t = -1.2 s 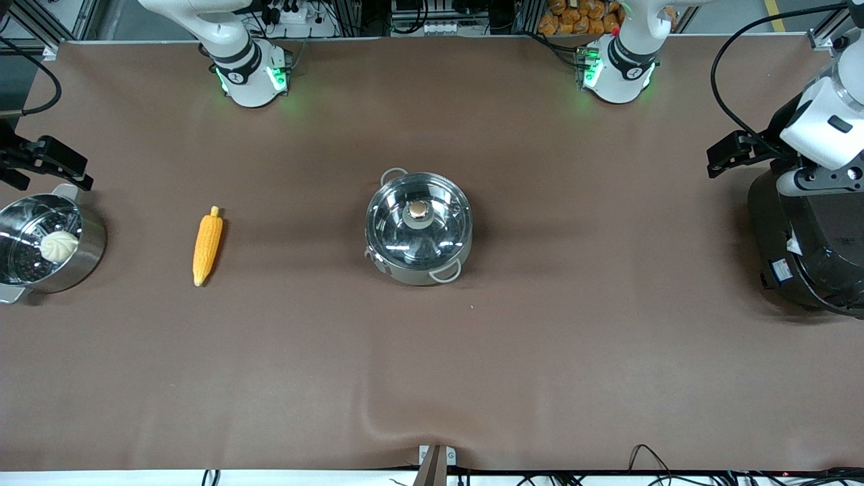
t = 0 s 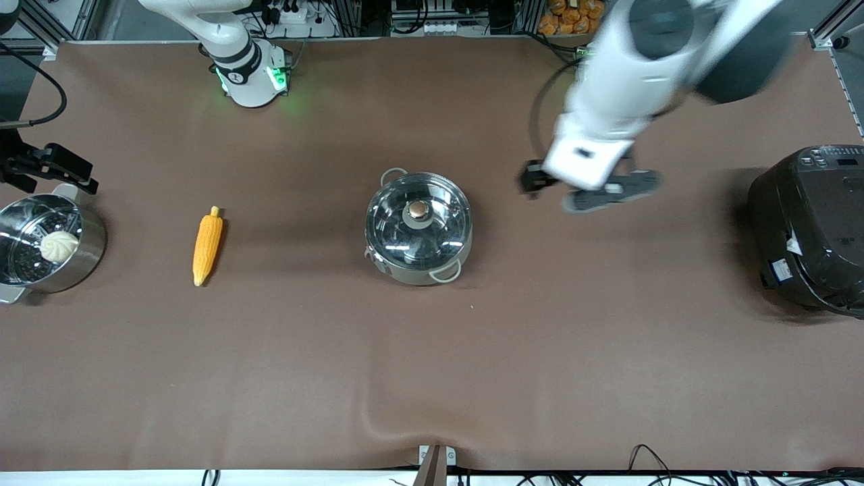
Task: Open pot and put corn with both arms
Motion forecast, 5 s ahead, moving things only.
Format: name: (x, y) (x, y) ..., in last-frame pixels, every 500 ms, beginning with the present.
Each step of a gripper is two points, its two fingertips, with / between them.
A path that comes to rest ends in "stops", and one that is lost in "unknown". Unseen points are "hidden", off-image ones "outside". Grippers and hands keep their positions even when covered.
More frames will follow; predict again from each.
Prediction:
yellow corn cob: (207, 246) (207, 246) (207, 246) (207, 246) (207, 246) (206, 246) (205, 247) (210, 245) (239, 231) (336, 204) (385, 211)
glass pot lid with knob: (419, 220) (419, 220) (419, 220) (419, 220) (419, 220) (429, 221) (472, 223) (528, 228) (625, 240) (626, 235) (621, 241)
robot's left gripper: (533, 195)/(582, 181) (426, 212)/(461, 187) (407, 219)/(437, 192) (402, 222)/(431, 195) (405, 223)/(431, 199) (409, 219)/(424, 205) (413, 207)/(429, 193) (524, 229)/(545, 215) (620, 237)/(640, 229) (625, 233)/(642, 226) (618, 240)/(634, 233)
robot's right gripper: (37, 188)/(94, 189) (93, 243)/(139, 244) (158, 265)/(195, 266) (175, 265)/(210, 266) (183, 259)/(217, 258) (197, 253)/(220, 252) (208, 253)/(220, 252) (199, 255)/(212, 254) (236, 239)/(251, 240) (330, 213)/(345, 216) (377, 222)/(391, 225)

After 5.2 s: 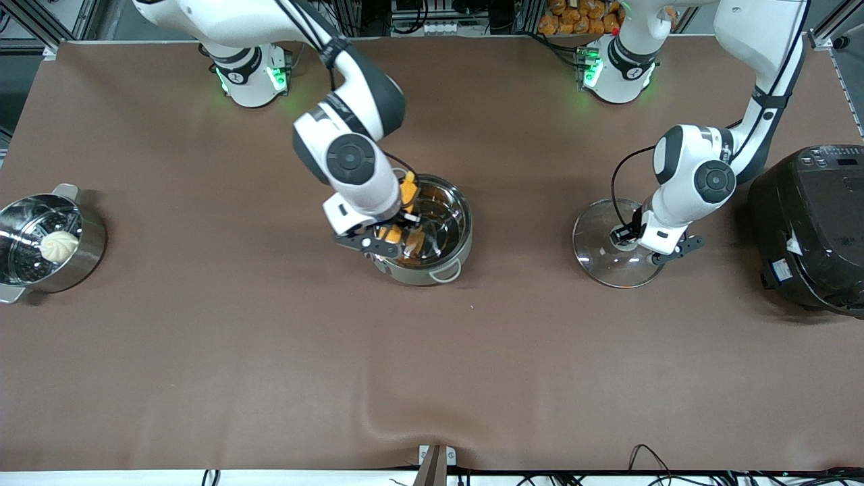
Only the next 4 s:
yellow corn cob: (400, 213) (415, 220) (417, 227) stops
robot's left gripper: (617, 241)/(633, 234) (619, 256)/(651, 243) (651, 257)/(689, 240) (680, 247)/(725, 234) (704, 225)/(753, 212) (716, 197)/(769, 185) (720, 190)/(774, 181) (714, 183)/(769, 175) (715, 183)/(770, 175)
robot's right gripper: (389, 223)/(403, 226) (407, 226)/(420, 230) (394, 224)/(430, 234) (367, 226)/(404, 243) (247, 186)/(292, 203) (77, 182)/(129, 188) (24, 181)/(79, 184) (31, 179)/(86, 181) (50, 166)/(104, 167)

